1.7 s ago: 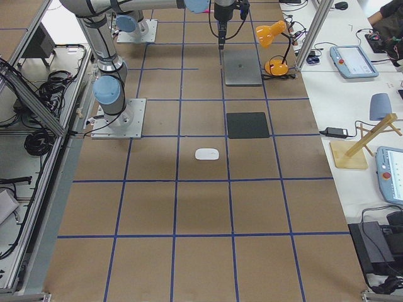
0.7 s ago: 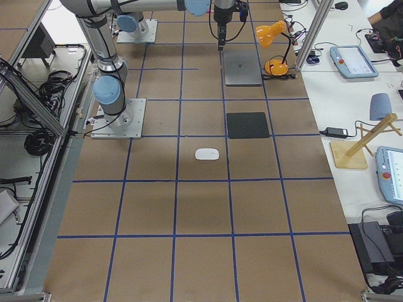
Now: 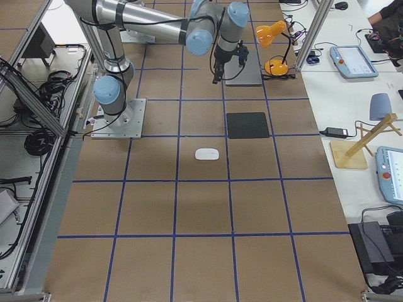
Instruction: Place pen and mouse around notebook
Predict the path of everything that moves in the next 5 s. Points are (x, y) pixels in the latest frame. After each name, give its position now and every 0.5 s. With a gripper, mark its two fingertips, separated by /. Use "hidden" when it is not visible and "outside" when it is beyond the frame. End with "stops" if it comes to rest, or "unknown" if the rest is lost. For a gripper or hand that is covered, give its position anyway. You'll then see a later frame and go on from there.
white computer mouse: (207, 154) (207, 154) (207, 154) (207, 154) (207, 154) (207, 154) (219, 144) (233, 132) (247, 120) (246, 122) (245, 123)
pink pen: hidden hidden (205, 11) (205, 11) (205, 11) (206, 11) (206, 20) (205, 30) (205, 40) (202, 48) (200, 58)
robot's left gripper: outside/(211, 1) (204, 2)/(203, 9) (203, 6)/(202, 12) (204, 8)/(203, 14) (204, 10)/(204, 14) (204, 11)/(204, 12) (207, 13)/(207, 14) (211, 25)/(212, 27) (206, 39)/(208, 40) (199, 53)/(202, 53) (201, 64)/(204, 63)
robot's right gripper: (216, 68)/(215, 82) (214, 115)/(215, 130) (209, 140)/(210, 156) (207, 145)/(207, 161) (203, 145)/(203, 161) (204, 149)/(204, 160) (210, 145)/(211, 156) (235, 119)/(236, 128) (244, 117)/(244, 126) (242, 117)/(243, 129) (245, 106)/(247, 120)

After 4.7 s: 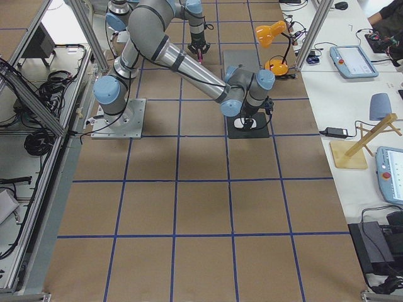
pink pen: (200, 56) (200, 60) (200, 63) (199, 67) stops
robot's left gripper: (200, 58)/(202, 58) (200, 65)/(203, 65) (200, 67)/(202, 67) (198, 67)/(200, 67) (196, 68)/(200, 68) (193, 64)/(207, 65) (195, 53)/(207, 57) (197, 26)/(206, 34) outside/(210, 7) outside outside
robot's right gripper: (243, 114)/(244, 128) (245, 97)/(247, 110) (233, 73)/(234, 87) (216, 44)/(216, 57) (209, 36)/(208, 48) (220, 36)/(220, 49) stops

